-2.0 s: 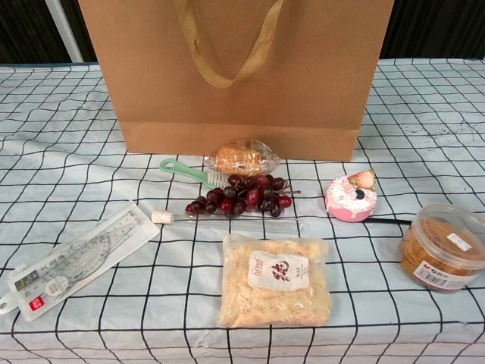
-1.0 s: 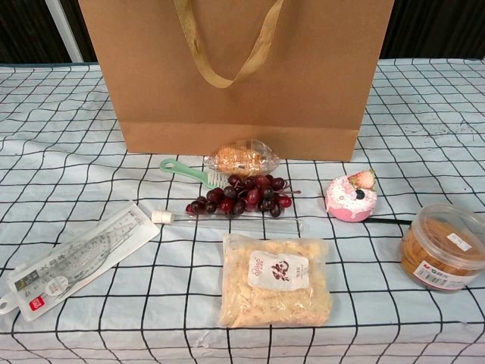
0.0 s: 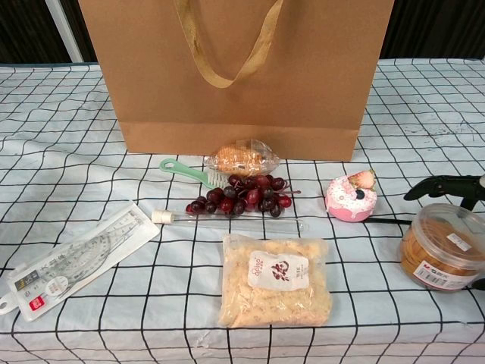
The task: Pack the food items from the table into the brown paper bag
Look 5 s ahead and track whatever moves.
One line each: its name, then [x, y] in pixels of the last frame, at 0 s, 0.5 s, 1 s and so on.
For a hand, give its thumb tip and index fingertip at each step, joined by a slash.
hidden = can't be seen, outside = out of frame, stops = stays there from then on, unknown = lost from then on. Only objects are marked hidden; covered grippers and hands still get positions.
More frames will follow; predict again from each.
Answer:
clear plastic jar with brown contents: [445, 247] [439, 226] hidden hidden hidden hidden hidden hidden hidden hidden hidden
right robot hand: [473, 285]/[405, 198] [448, 262]/[401, 196] outside outside outside outside outside outside outside [483, 182]/[475, 115] [429, 205]/[397, 141]

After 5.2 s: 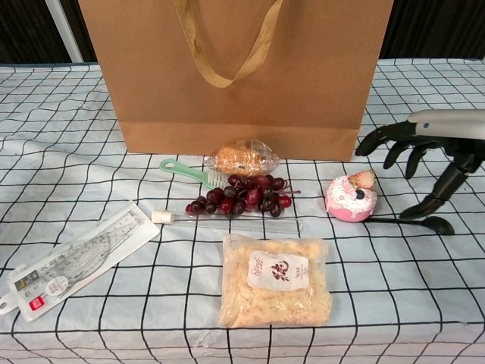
pink strawberry cake: [351, 197] [351, 197] [351, 192] [359, 169] [369, 138] hidden hidden hidden hidden hidden hidden
right robot hand: [402, 217]/[358, 153] [363, 216]/[327, 157] [353, 213]/[327, 169] [355, 189]/[338, 156] [362, 158]/[349, 125] outside outside outside outside outside outside

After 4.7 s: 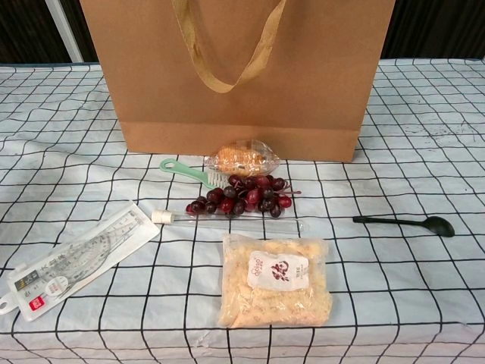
square packet of yellow pastry: [275, 281] [275, 281] [275, 281] [275, 281] [275, 281] [275, 281] [277, 285] [278, 285] [278, 249] [292, 42] hidden
left robot hand: outside outside [0, 216]/[64, 113] [164, 309]/[247, 191] [217, 324]/[294, 218] [249, 333]/[320, 235] [250, 335]/[320, 247] [260, 316]/[311, 257] [267, 275]/[314, 221] [285, 67]/[341, 0] outside

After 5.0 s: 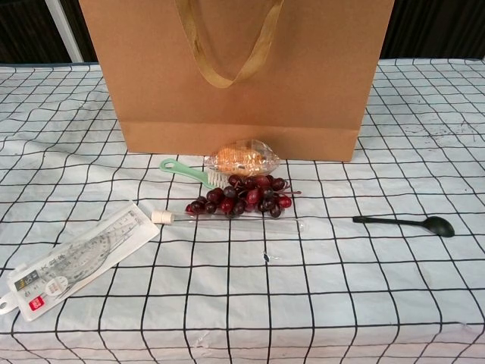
bread roll in clear wrapper: [242, 158] [242, 158] [242, 158] [242, 158] [242, 158] [242, 158] [242, 158] [242, 158] [242, 159] [242, 155] [249, 132]
left robot hand: outside outside outside outside outside [140, 187]/[182, 97] [200, 189]/[240, 113] [218, 187]/[256, 121] [226, 184]/[261, 131] [232, 174]/[262, 134] [242, 153]/[272, 104]

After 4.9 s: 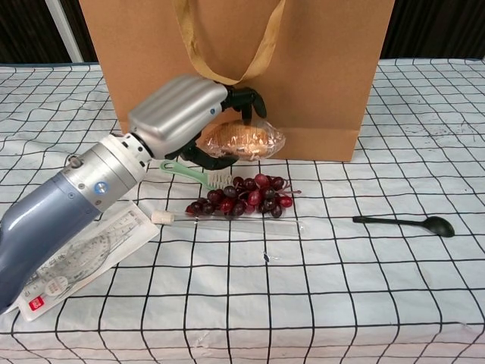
bread roll in clear wrapper: [243, 140] [272, 97] [289, 71] hidden hidden hidden hidden hidden hidden hidden hidden
left robot hand: [236, 158]/[264, 116] [266, 129]/[305, 56] [283, 111]/[330, 20] outside outside outside outside [89, 184]/[136, 74] [155, 198]/[199, 105] [246, 218]/[283, 149] [256, 217]/[285, 163]

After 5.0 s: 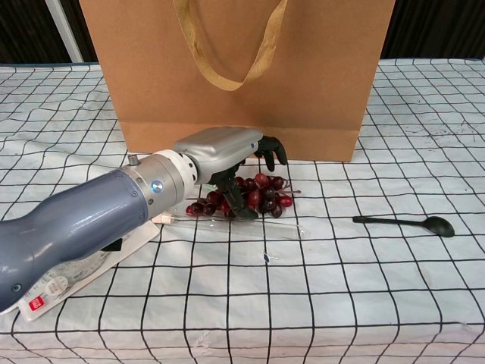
bunch of red grapes: [245, 197] [243, 193] [243, 184] [246, 157] [251, 114] [268, 52] hidden hidden hidden hidden hidden
left robot hand: [256, 216]/[285, 163] [254, 205]/[276, 166] [249, 192]/[268, 167] [244, 168]/[265, 148] [246, 125]/[274, 103] [261, 65]/[298, 36] outside outside outside outside outside

